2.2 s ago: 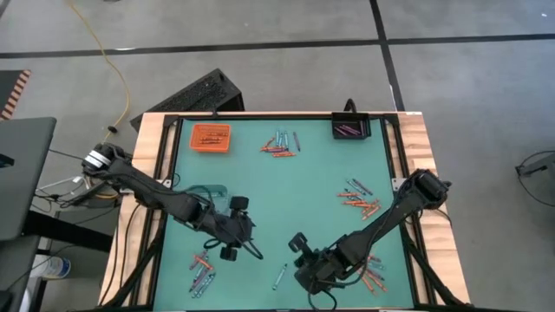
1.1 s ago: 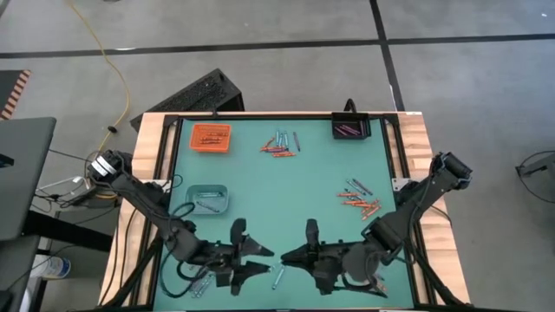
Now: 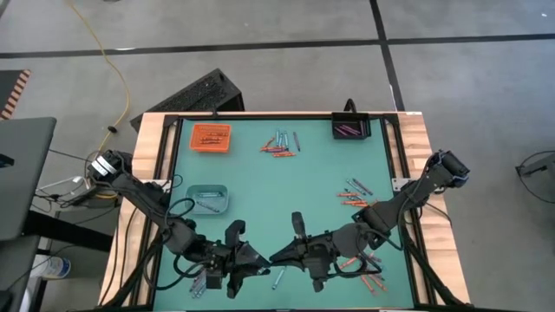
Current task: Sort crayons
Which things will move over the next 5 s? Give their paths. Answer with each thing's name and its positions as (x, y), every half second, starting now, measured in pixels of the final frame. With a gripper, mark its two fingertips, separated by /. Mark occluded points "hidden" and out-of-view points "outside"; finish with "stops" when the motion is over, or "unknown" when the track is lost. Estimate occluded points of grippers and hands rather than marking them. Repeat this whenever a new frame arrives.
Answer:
blue crayon: (266, 268) (267, 267) hidden hidden hidden hidden hidden hidden hidden hidden (208, 200)
robot's left gripper: (269, 269)/(269, 273) (271, 269)/(271, 270) (246, 208)/(246, 208) (221, 196)/(221, 196) (209, 196)/(209, 197) (209, 198)/(209, 201) (215, 199)/(216, 206) (226, 206)/(226, 213) (232, 214)/(231, 222) (236, 222)/(235, 230) (242, 229)/(241, 238)
robot's right gripper: (271, 260)/(271, 260) (273, 259)/(271, 256) (289, 258)/(283, 243) (288, 266)/(282, 255) (284, 272)/(277, 262) (287, 274)/(279, 265) (288, 274)/(283, 268) (285, 272)/(281, 267) (282, 275)/(279, 271) (280, 273)/(280, 272) (276, 271)/(276, 271)

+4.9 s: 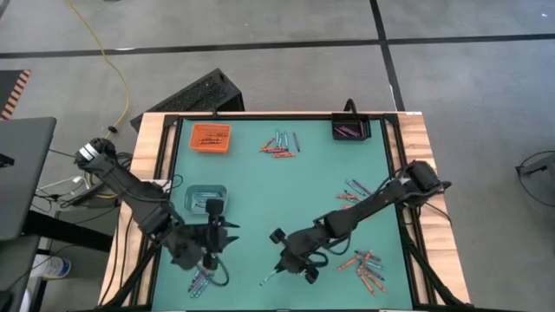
robot's left gripper: (241, 228)/(240, 237) (254, 246)/(255, 253) (267, 273)/(269, 280) (273, 283)/(273, 291) (276, 284)/(275, 292) (277, 287)/(277, 288) (273, 253)/(273, 254) (229, 197)/(229, 197) (215, 194)/(215, 195) (214, 191)/(214, 198) (231, 205)/(231, 214)
robot's right gripper: (277, 271)/(277, 271) (281, 269)/(281, 269) (282, 272)/(282, 272) (282, 272)/(282, 272) (282, 271)/(282, 271) (281, 267)/(280, 265) (280, 239)/(277, 225) (305, 245)/(302, 231) (315, 259)/(312, 246) (318, 260)/(315, 247) (344, 263)/(341, 250)

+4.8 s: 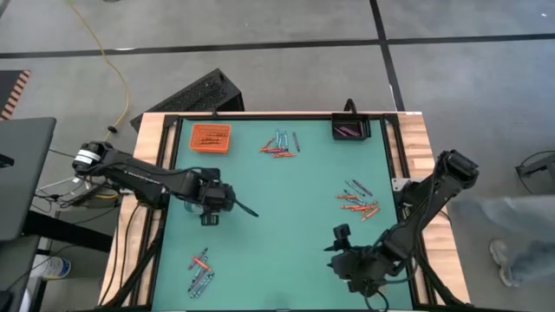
orange crayon: hidden (349, 263) hidden hidden hidden hidden (331, 262) (318, 256) (302, 261) (291, 255) (286, 252)
robot's left gripper: (221, 195)/(220, 203) (251, 231)/(249, 240) (268, 257)/(265, 266) (271, 262)/(268, 271) (272, 262)/(269, 271) (273, 261)/(270, 270) (273, 260)/(270, 269) (277, 246)/(276, 256) (283, 251)/(283, 261) (284, 258)/(283, 269) (288, 251)/(287, 262)
robot's right gripper: (329, 265)/(326, 252) (354, 264)/(351, 252) (352, 263)/(348, 254) (350, 267)/(348, 261) (349, 266)/(349, 264) (346, 266)/(346, 266) (334, 264)/(334, 264) (319, 257)/(319, 257) (300, 261)/(300, 261) (291, 256)/(291, 256) (286, 252)/(286, 252)

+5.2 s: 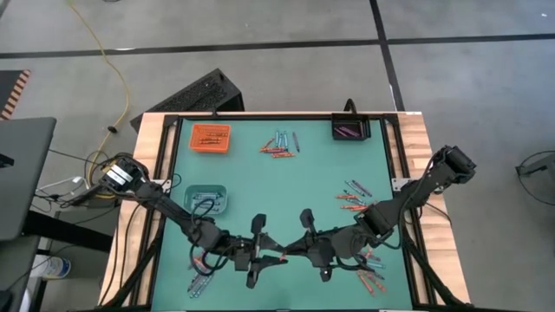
orange crayon: (284, 253) (285, 249) (285, 244) hidden hidden hidden (216, 142) (216, 143) (216, 144) hidden (216, 144)
robot's left gripper: (288, 252)/(288, 260) (288, 260)/(288, 260) (287, 231)/(287, 232) (255, 167)/(255, 167) (230, 137)/(230, 137) (217, 133)/(217, 133) (215, 132)/(215, 134) (216, 130)/(217, 136) (239, 135)/(240, 141) (264, 176)/(263, 183) (272, 220)/(269, 226)
robot's right gripper: (286, 251)/(286, 251) (287, 249)/(287, 248) (297, 224)/(296, 209) (315, 218)/(315, 205) (324, 224)/(325, 211) (323, 224)/(325, 211) (322, 224)/(324, 212) (323, 223)/(324, 211) (322, 204)/(325, 192) (316, 177)/(321, 167) (303, 150)/(310, 142)

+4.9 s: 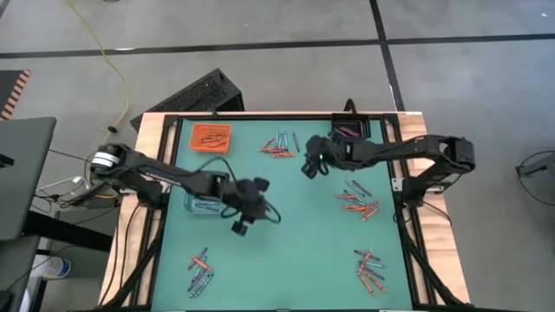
purple crayon: (297, 141) hidden hidden hidden hidden hidden hidden (343, 128) hidden hidden hidden
robot's left gripper: (270, 212)/(267, 219) (276, 236)/(273, 242) (274, 245)/(270, 251) (273, 247)/(269, 253) (271, 249)/(267, 255) (271, 249)/(267, 255) (271, 249)/(267, 254) (275, 249)/(271, 255) stops
robot's right gripper: (304, 154)/(311, 145) (294, 145)/(301, 138) (294, 149)/(299, 143) (296, 147)/(297, 146) (297, 146)/(297, 146) (302, 138)/(302, 138) (333, 131)/(333, 131) (364, 126)/(364, 126) (365, 129)/(365, 129) (359, 131)/(359, 131) (355, 131)/(356, 129)

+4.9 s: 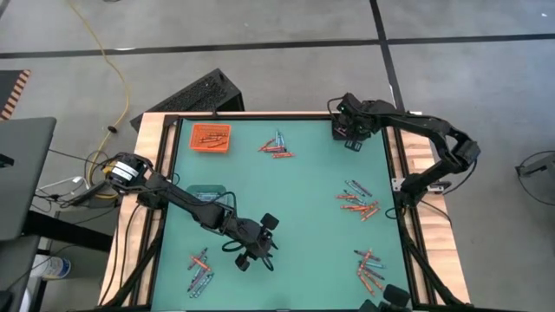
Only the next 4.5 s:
orange crayon: (348, 196) (348, 196) (348, 196) hidden hidden hidden hidden hidden hidden (303, 208)
robot's left gripper: (277, 250)/(273, 256) (277, 250)/(273, 256) (278, 249)/(274, 256) (280, 250)/(276, 256) (280, 250)/(276, 256) (280, 250)/(276, 256) (280, 250)/(276, 256) (280, 250)/(276, 256) (287, 234)/(285, 241) (299, 210)/(299, 217)
robot's right gripper: (355, 130)/(356, 129) (353, 133)/(357, 126) (345, 179)/(346, 171) (341, 204)/(340, 195) (343, 205)/(343, 197) (343, 204)/(342, 197) (341, 201)/(341, 201) (338, 196)/(338, 195) (321, 199)/(321, 199) (302, 205)/(302, 205)

